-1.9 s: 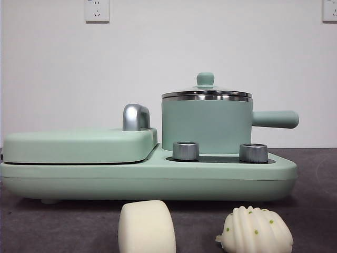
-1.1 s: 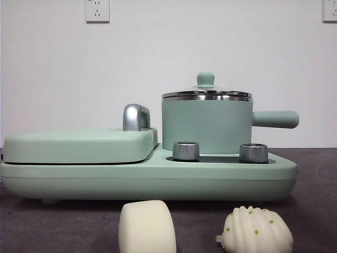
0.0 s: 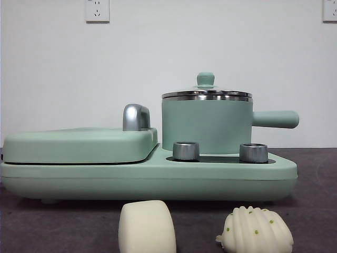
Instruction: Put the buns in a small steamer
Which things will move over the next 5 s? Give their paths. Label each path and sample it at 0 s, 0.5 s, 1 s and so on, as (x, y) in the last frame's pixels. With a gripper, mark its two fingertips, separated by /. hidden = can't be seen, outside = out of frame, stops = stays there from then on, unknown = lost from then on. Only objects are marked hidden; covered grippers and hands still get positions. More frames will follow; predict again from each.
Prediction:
glass pot lid with green knob: (206, 87) (206, 87) (206, 87) (206, 87) (206, 87) (206, 87) (206, 87) (206, 87) (206, 87) (206, 86) (184, 61)
left gripper: outside outside outside (74, 4)/(108, 0) (115, 38)/(151, 0) (153, 65)/(191, 30) (176, 76)/(214, 57) (192, 83)/(223, 77) (192, 88)/(217, 86) (196, 83)/(214, 81) (176, 55)/(192, 53)

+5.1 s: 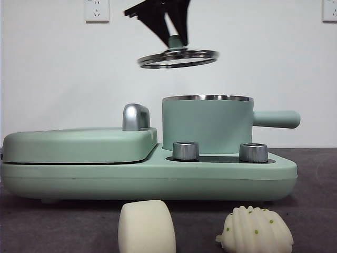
glass pot lid with green knob: (178, 54) (119, 59) (87, 61) stops
smooth white bun: (147, 228) (147, 228) (148, 220) (153, 182) (191, 54) hidden hidden hidden hidden hidden hidden
left gripper: (171, 47)/(186, 45) (114, 54)/(128, 53) (81, 57)/(96, 56) stops
right gripper: outside (133, 56)/(208, 96) (99, 202)/(186, 197) (132, 183)/(175, 169) (182, 57)/(202, 53) (186, 110)/(203, 109) (182, 110)/(213, 115) (180, 62)/(211, 72) (203, 0)/(238, 16) outside (253, 188)/(295, 193)

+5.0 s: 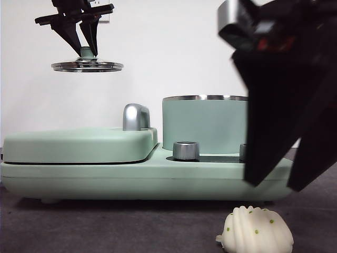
glass pot lid with green knob: (87, 61) (87, 61) (87, 61) (87, 61) (87, 61) (87, 61) (88, 61) (108, 60) (152, 56) (200, 50) (206, 64)
ridged bun with green specks: (256, 231) (256, 231) (257, 214) (228, 44) (222, 104) hidden hidden hidden hidden hidden hidden
left gripper: (82, 57)/(96, 56) (82, 57)/(96, 56) (82, 57)/(96, 56) (82, 57)/(96, 56) (82, 57)/(96, 56) (82, 57)/(96, 56) (82, 57)/(97, 56) (102, 55)/(117, 53) (145, 50)/(160, 48) (190, 42)/(208, 38) (195, 55)/(215, 52)
right gripper: (253, 186)/(296, 191) (235, 244)/(284, 232) (240, 210)/(276, 199) (214, 43)/(239, 38) (214, 102)/(230, 100) (212, 109)/(231, 109) (213, 75)/(238, 79) outside outside outside outside

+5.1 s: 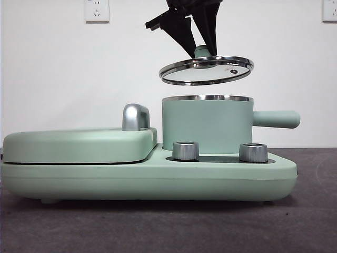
glass pot lid with green knob: (206, 67) (204, 85) (212, 88) (208, 88) stops
left gripper: (195, 59)/(215, 56) (196, 81)/(213, 80) (203, 84)/(220, 82) (199, 85)/(217, 83) (183, 70)/(229, 59) outside outside outside outside outside outside

